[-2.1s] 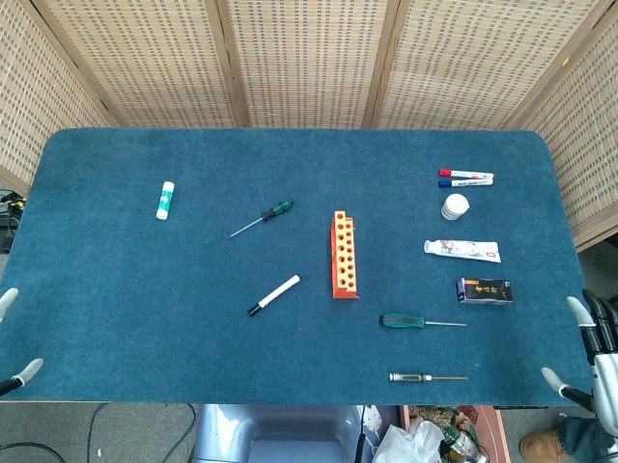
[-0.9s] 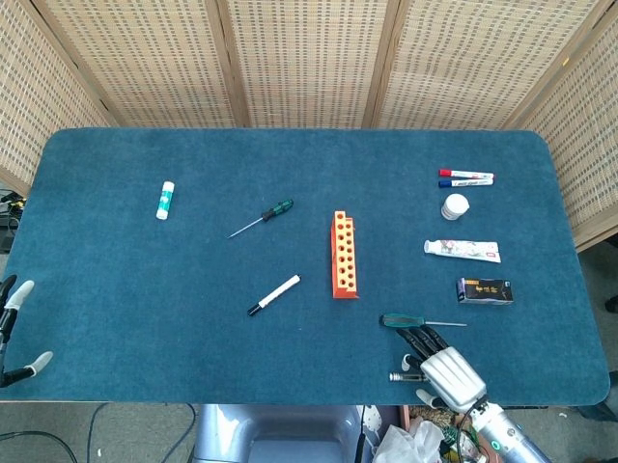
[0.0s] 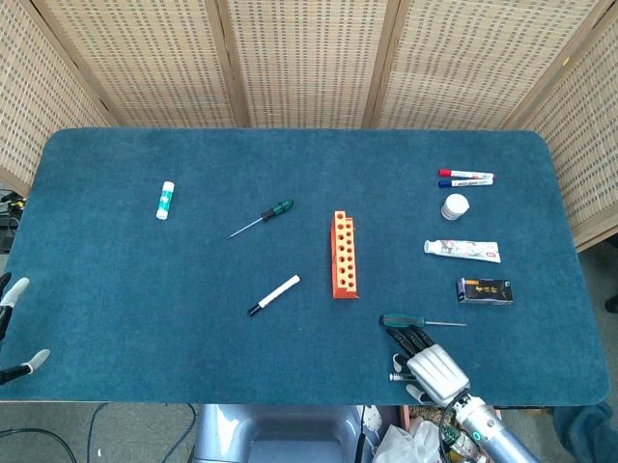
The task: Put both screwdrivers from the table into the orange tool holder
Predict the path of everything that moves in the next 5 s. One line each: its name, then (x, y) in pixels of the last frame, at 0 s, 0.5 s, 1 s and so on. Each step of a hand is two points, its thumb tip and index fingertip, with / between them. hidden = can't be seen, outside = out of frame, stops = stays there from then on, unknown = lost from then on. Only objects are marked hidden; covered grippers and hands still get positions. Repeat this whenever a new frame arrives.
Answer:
silver and black precision screwdriver: (423, 377) (423, 376) (423, 372) (411, 369) (404, 334) (370, 302) (348, 271) (345, 264) (348, 266) stops
right robot hand: (408, 387)/(397, 369) (403, 386)/(393, 370) (405, 385)/(399, 373) (395, 379)/(391, 366) (395, 339)/(395, 325) (365, 308)/(368, 293) (342, 275)/(345, 260) (340, 269)/(342, 255) (343, 269)/(347, 254) stops

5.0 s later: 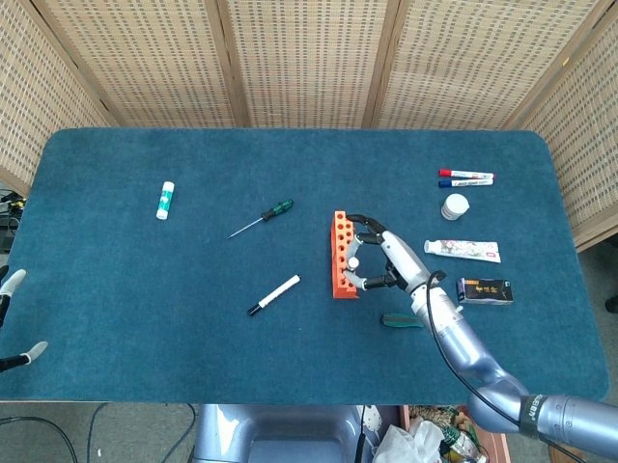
right robot hand: (345, 272)/(349, 258) (346, 274)/(349, 259) (346, 275)/(349, 260) (343, 278)/(346, 264) (342, 279)/(345, 268) (340, 282)/(342, 264) (343, 286)/(340, 240) (369, 297)/(367, 242) (406, 330)/(401, 293) (400, 331)/(398, 305) (394, 329)/(393, 308)

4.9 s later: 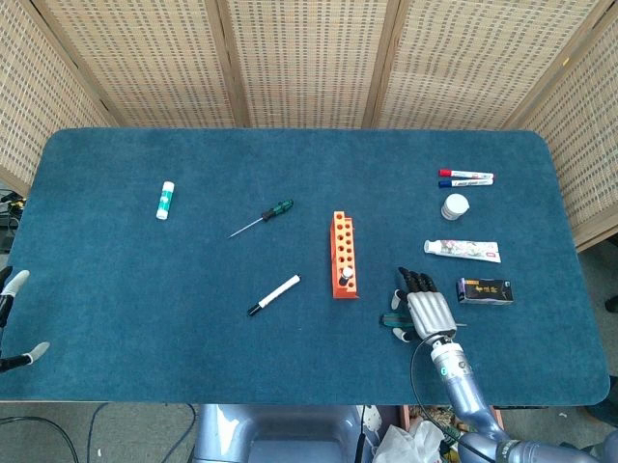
large teal-handled screwdriver: (416, 321) (415, 320) (409, 314) (397, 293) (393, 261) (380, 237) (362, 224) (358, 222) (356, 223) (351, 221) (345, 222)
right robot hand: (394, 330)/(393, 308) (393, 326)/(392, 308) (390, 320)/(390, 302) (389, 299)/(390, 278) (393, 269)/(396, 247) (380, 246)/(383, 222) (362, 232)/(365, 208) (358, 229)/(360, 206) (356, 229)/(358, 208) (351, 228)/(353, 205) (345, 229)/(347, 206)

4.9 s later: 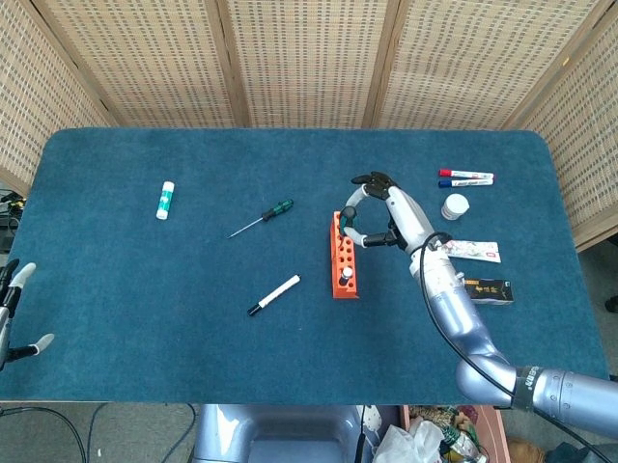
large teal-handled screwdriver: (346, 222) (344, 224) (345, 225) (344, 230) (344, 234) (343, 237) stops
right robot hand: (346, 229)/(348, 205) (344, 231)/(346, 208) (345, 231)/(347, 209) (345, 237)/(346, 215) (344, 241)/(346, 220) (343, 243)/(345, 222) (342, 246)/(344, 225) (340, 248)/(342, 227) (339, 250)/(341, 229) (338, 255)/(338, 228) (347, 253)/(347, 210)

